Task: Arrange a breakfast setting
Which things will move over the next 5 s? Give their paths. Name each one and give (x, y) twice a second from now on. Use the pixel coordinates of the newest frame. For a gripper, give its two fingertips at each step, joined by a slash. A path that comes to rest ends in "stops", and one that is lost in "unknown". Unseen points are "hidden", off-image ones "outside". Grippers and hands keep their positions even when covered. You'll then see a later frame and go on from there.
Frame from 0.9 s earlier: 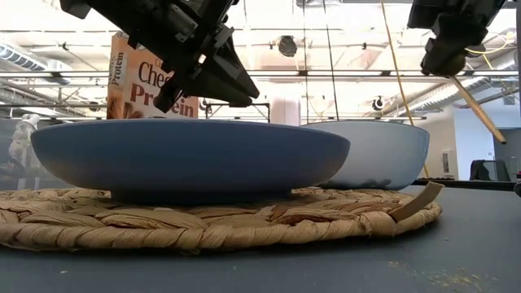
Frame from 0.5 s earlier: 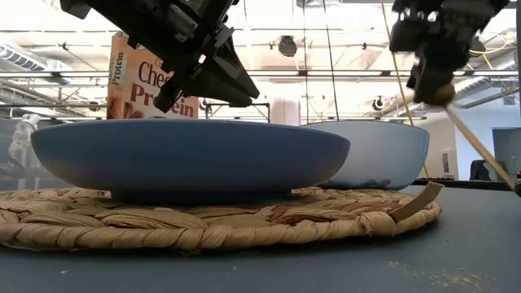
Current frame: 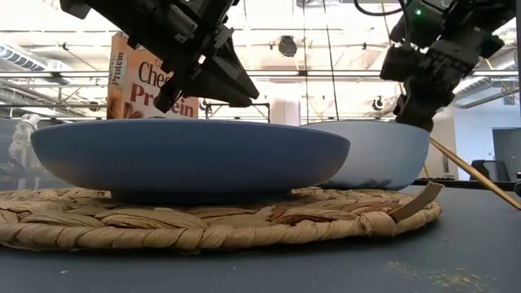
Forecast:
wooden spoon: (461, 163) (461, 173) (461, 178) (461, 184) (461, 190) (461, 196) stops
robot's left gripper: (252, 100)/(258, 93) (252, 100)/(258, 93) (252, 100)/(258, 93) (252, 100)/(258, 93) (252, 100)/(258, 93) (252, 100)/(258, 93) (252, 96)/(258, 89) (247, 21)/(249, 12) outside (149, 9)/(147, 4) (127, 40)/(126, 37)
robot's right gripper: (394, 124)/(394, 125) (388, 139)/(388, 140) (389, 156)/(389, 158) (386, 159)/(386, 161) (386, 156)/(384, 161) (383, 155)/(381, 159) (383, 145)/(381, 150) (385, 120)/(382, 127) (384, 83)/(381, 92) (388, 71)/(385, 77) (386, 67)/(386, 67)

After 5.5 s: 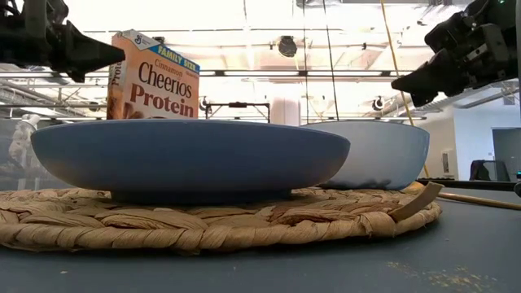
robot's left gripper: (126, 56)/(125, 53) (125, 65)/(124, 62) stops
robot's right gripper: (390, 78)/(390, 78) (392, 88)/(392, 88) (388, 99)/(388, 99) (388, 102)/(388, 102) (390, 99)/(390, 99) (408, 83)/(407, 84) (400, 80)/(400, 80) stops

